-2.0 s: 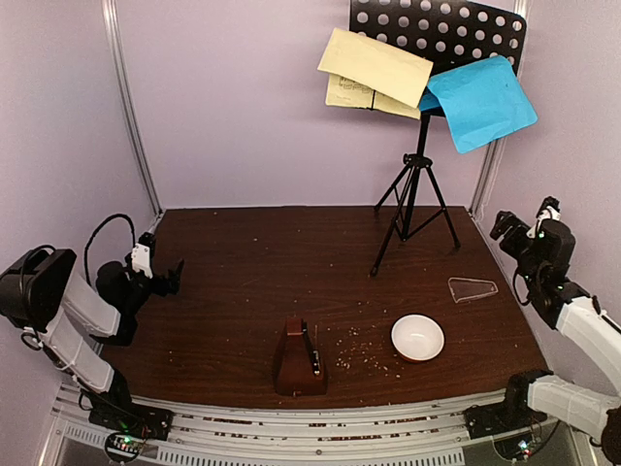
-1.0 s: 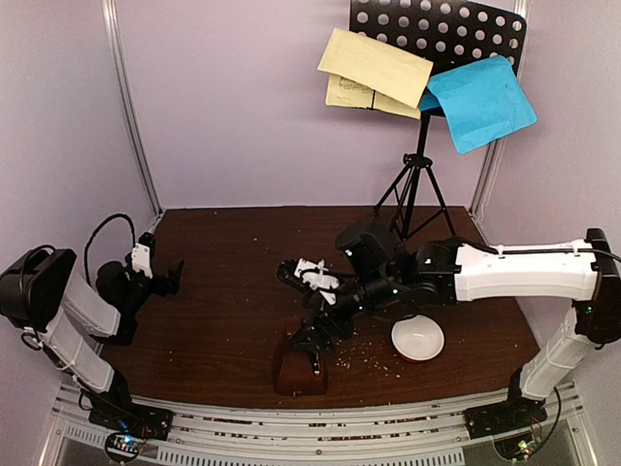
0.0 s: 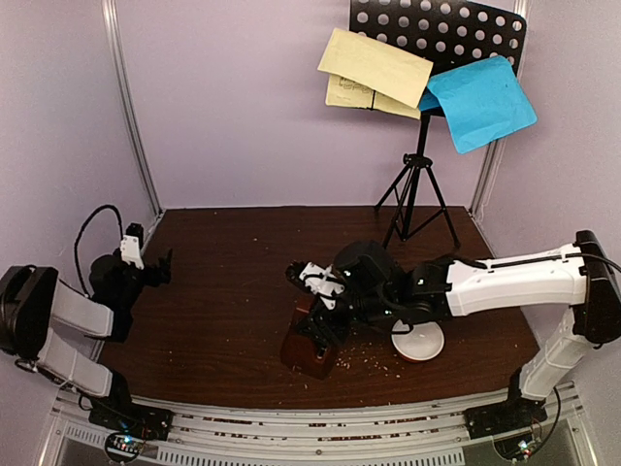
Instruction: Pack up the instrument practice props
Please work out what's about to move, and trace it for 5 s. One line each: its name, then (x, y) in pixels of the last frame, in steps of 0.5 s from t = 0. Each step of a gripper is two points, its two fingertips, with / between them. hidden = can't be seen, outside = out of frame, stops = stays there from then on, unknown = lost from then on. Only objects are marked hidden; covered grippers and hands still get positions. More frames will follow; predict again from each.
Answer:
brown wooden metronome: (310, 343) (329, 318) (334, 316) (335, 317) (335, 317) (335, 317) (321, 322) (310, 325) (310, 325) (311, 326) (311, 331)
left gripper: (172, 249)/(169, 266) (150, 197)/(147, 207) (203, 235)/(199, 239) (264, 283)/(261, 285) (272, 240)/(268, 243) (274, 272)/(271, 274) (277, 271)/(274, 273) (289, 266)/(286, 269) (327, 272)/(323, 276) (330, 293)/(319, 302) (327, 296)/(315, 310)
right gripper: (298, 331)/(322, 330) (320, 303)/(335, 308) (318, 286)/(328, 293) (368, 260)/(375, 257) (374, 285)/(379, 281) (360, 307)/(365, 303) (342, 322)/(346, 318) (334, 332)/(340, 327) (356, 307)/(365, 300) (373, 297)/(382, 290) (375, 299)/(385, 292)

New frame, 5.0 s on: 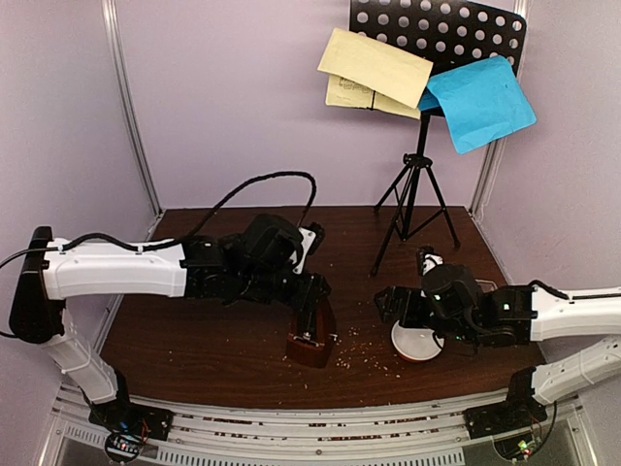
brown wooden metronome: (311, 329) (310, 346) stops
left gripper: (327, 294)/(315, 308) (330, 312)/(313, 323) (309, 229)/(298, 229) (299, 262)/(292, 262) (305, 278)/(298, 279) (313, 290)/(306, 293) (317, 295)/(309, 298) stops
right gripper: (375, 298)/(384, 291) (378, 304)/(391, 297) (379, 288)/(396, 284) (326, 319)/(358, 301) (304, 335)/(334, 308) (297, 341)/(328, 314) (294, 341)/(324, 317) (293, 336)/(321, 319) (293, 332)/(320, 319) (298, 332)/(321, 321) (302, 336)/(323, 324)

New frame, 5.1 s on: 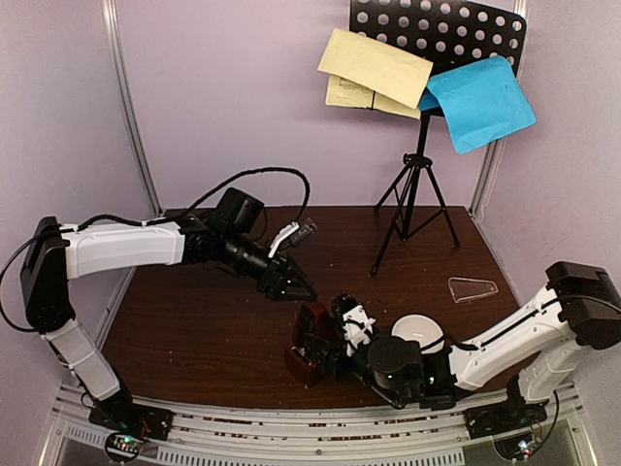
left gripper: (317, 295)/(310, 298) (317, 295)/(310, 298) (317, 295)/(310, 298) (318, 293)/(310, 297) (318, 292)/(310, 296) (314, 286)/(308, 290) (283, 262)/(276, 264) (305, 341)/(296, 344) (311, 339)/(303, 344) (310, 334)/(302, 340) (307, 332)/(300, 339)
right gripper: (303, 337)/(324, 325) (302, 335)/(323, 323) (304, 332)/(323, 321) (305, 330)/(324, 320) (304, 329)/(325, 318) (307, 326)/(334, 318) (381, 284)/(412, 281) (426, 278)/(439, 276) (425, 285)/(439, 282) (422, 287)/(437, 284) (417, 289)/(432, 285)

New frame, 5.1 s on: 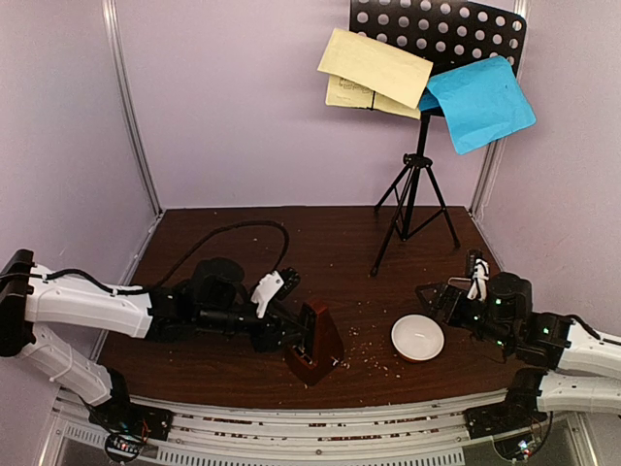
left gripper: (307, 332)/(300, 339) (301, 337)/(295, 342) (296, 341)/(291, 346) (296, 344)/(291, 348) (302, 348)/(296, 353) (304, 358)/(298, 364) (295, 336)/(288, 341) (259, 248)/(254, 253) (237, 196)/(233, 200) (242, 214)/(236, 218) (238, 217)/(233, 221)
right gripper: (415, 289)/(431, 285) (387, 312)/(399, 308) (359, 334)/(366, 330) (342, 347)/(347, 342) (338, 347)/(343, 342) (336, 340)/(342, 335) (350, 319)/(356, 315) (394, 289)/(402, 284) (436, 276)/(445, 269) (465, 291)/(473, 280) (475, 288)/(482, 277)

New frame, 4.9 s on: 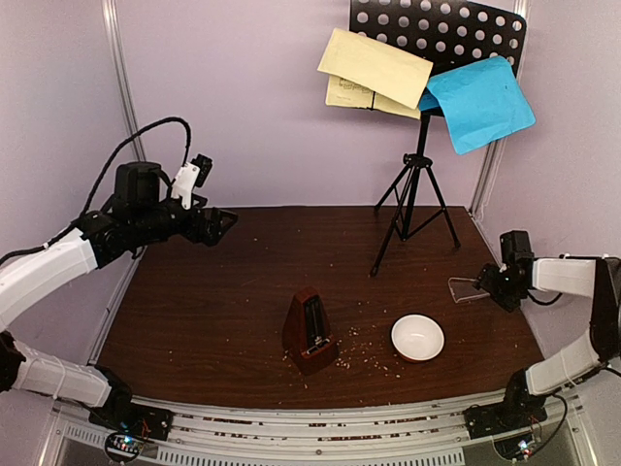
clear plastic metronome cover: (471, 289) (471, 289) (470, 289) (468, 291) (449, 294) (426, 297) (404, 296) (388, 287) stops
left gripper: (238, 217)/(233, 220) (238, 219)/(233, 223) (238, 219)/(233, 223) (238, 221)/(233, 225) (259, 237)/(251, 240) (286, 256)/(273, 258) (323, 279)/(306, 281) (380, 304)/(361, 306) (387, 295)/(368, 297) (392, 294)/(374, 297) (396, 293)/(383, 295)
right gripper: (475, 287)/(482, 277) (474, 292)/(480, 280) (472, 291)/(477, 281) (472, 287)/(475, 282) (455, 290)/(459, 285) (434, 293)/(439, 290) (414, 293)/(419, 291) (398, 284)/(403, 282) (392, 284)/(397, 282) stops

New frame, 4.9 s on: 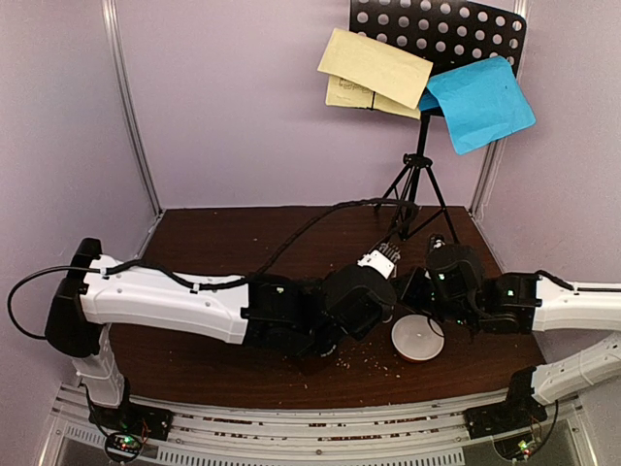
clear plastic metronome cover: (384, 286) (384, 284) (387, 283) (389, 274) (376, 239) (376, 225) (379, 217) (379, 218) (380, 221) (372, 263) (350, 325)
left gripper: (397, 293)/(382, 295) (393, 291)/(385, 293) (392, 287)/(386, 289) (384, 276)/(378, 279) (358, 244)/(354, 249) (355, 232)/(351, 238) (357, 226)/(353, 233) (357, 225)/(353, 232) (353, 224)/(348, 230) (321, 234)/(312, 236) (304, 272)/(297, 273)
right gripper: (390, 284)/(395, 282) (389, 283)/(394, 280) (391, 282)/(397, 276) (400, 259)/(414, 252) (424, 219)/(442, 217) (410, 198)/(424, 206) (392, 182)/(400, 202) (394, 181)/(398, 201) (393, 188)/(397, 205) (374, 237)/(382, 247) (340, 308)/(353, 310)

